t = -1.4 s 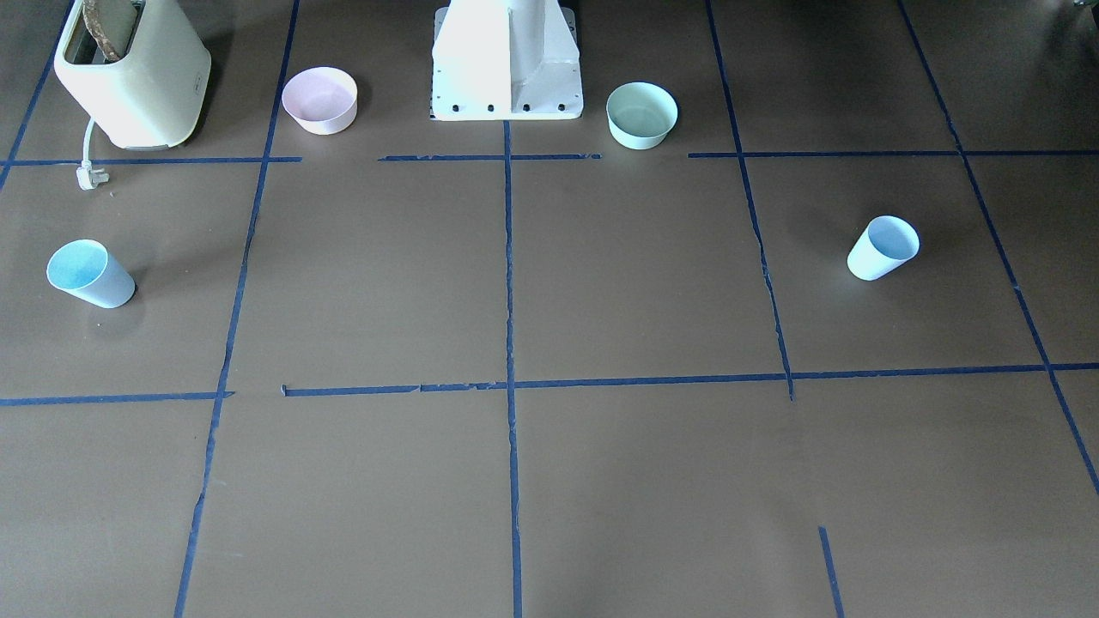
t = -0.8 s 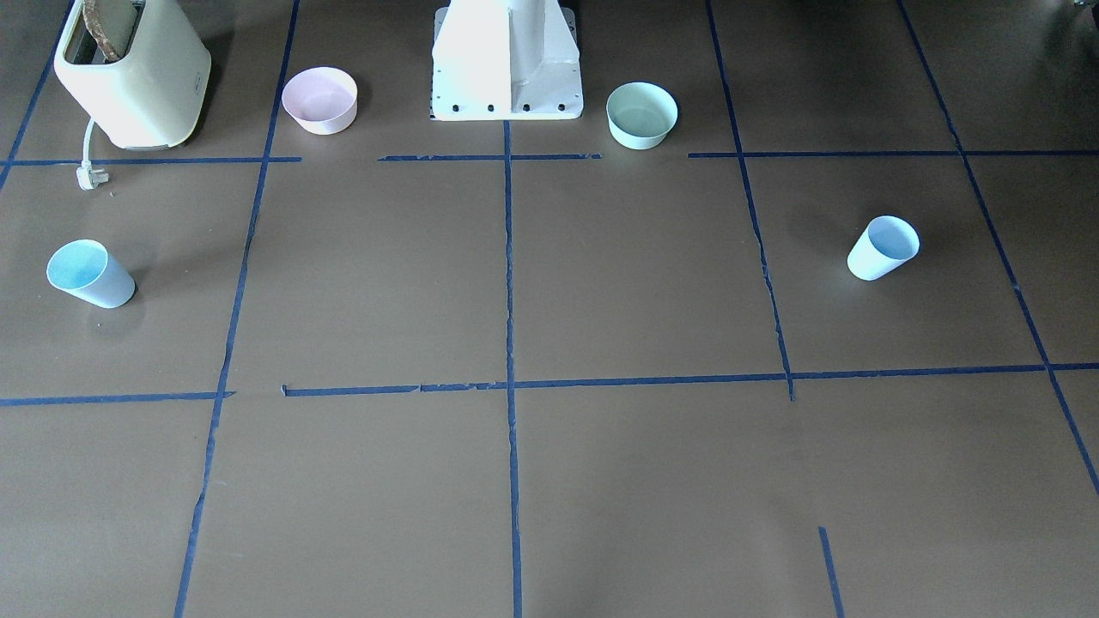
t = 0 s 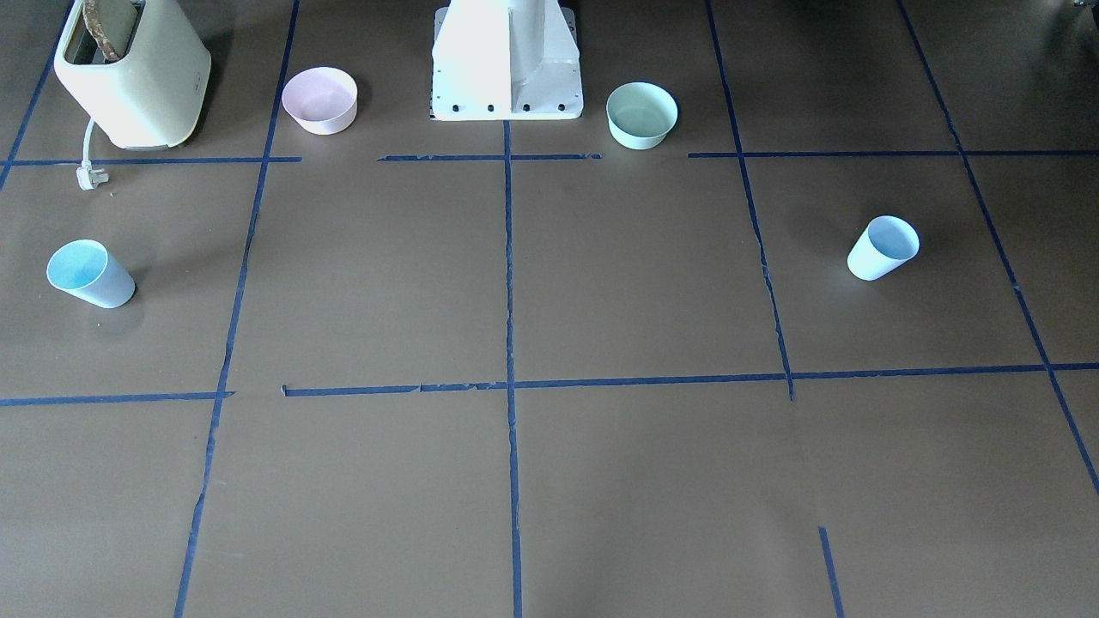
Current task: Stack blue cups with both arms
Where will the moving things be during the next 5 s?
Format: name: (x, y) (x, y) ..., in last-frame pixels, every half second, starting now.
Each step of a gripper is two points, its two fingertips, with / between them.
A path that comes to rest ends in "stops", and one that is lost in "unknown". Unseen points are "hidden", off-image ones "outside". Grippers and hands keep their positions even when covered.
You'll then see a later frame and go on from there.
pale blue cup: (883, 247) (883, 247) (883, 247) (883, 247) (883, 247) (883, 247) (867, 254) (816, 263) (694, 273) (614, 267) (534, 260)
robot's left gripper: outside outside/(1080, 193) (1033, 233)/(977, 227) (977, 248)/(922, 248) (945, 246)/(890, 247) (914, 248)/(888, 249) (891, 255)/(889, 255) (816, 274)/(814, 274) (653, 261)/(651, 261) (544, 254)/(541, 254) (530, 252)/(526, 253)

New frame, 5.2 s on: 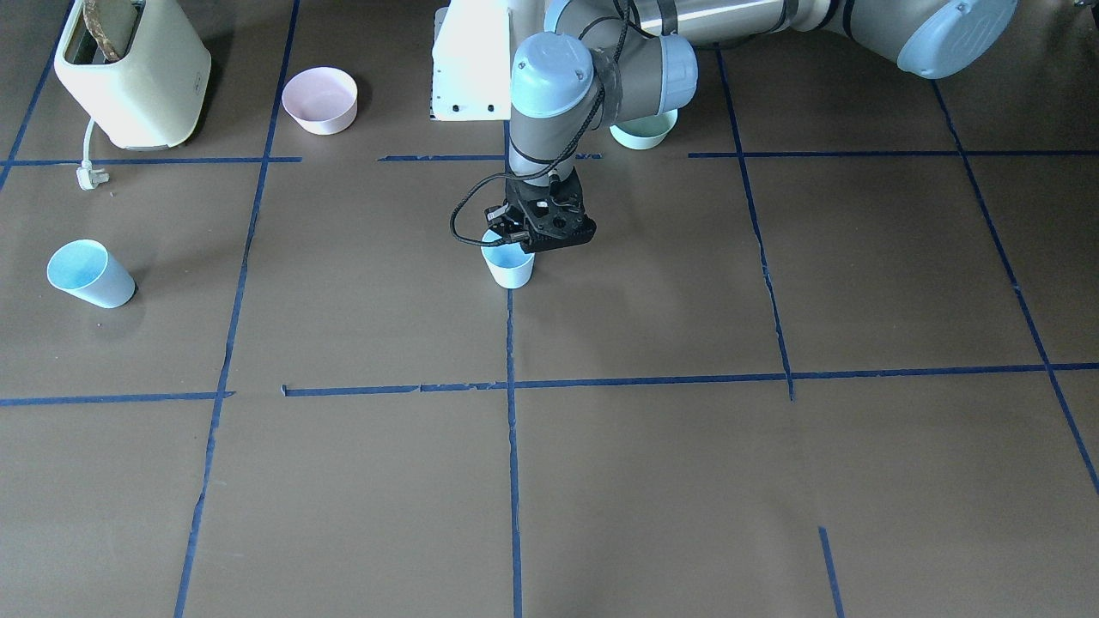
blue cup: (91, 273) (91, 273) (91, 273) (91, 273) (91, 273) (91, 273) (91, 273) (91, 273) (91, 273) (127, 269) (229, 259)
robot's left gripper: (531, 251)/(524, 253) (574, 230)/(518, 236) (770, 226)/(703, 220) (1072, 224)/(997, 210) outside outside outside outside outside stops
robot's right gripper: outside outside outside outside outside outside (56, 278)/outside (74, 269)/(7, 278) (91, 270)/(29, 280) (76, 278)/(65, 280) (112, 285)/(110, 285)

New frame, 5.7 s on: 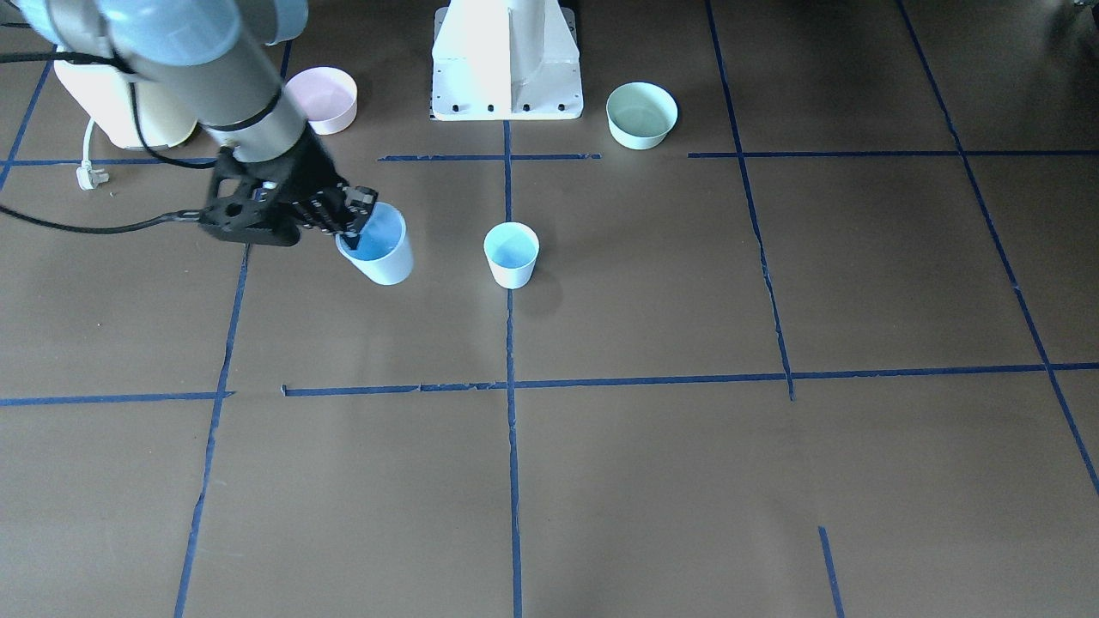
blue cup: (376, 244) (427, 238) (479, 233) (506, 234) (508, 241) stops
robot's right gripper: (349, 246)/(346, 246) (488, 226)/(485, 225) (484, 229)/(481, 228) (486, 224)/(483, 223) (492, 223)/(473, 219) (498, 222)/(438, 211) (323, 270)/(251, 272) (14, 256)/outside outside outside outside

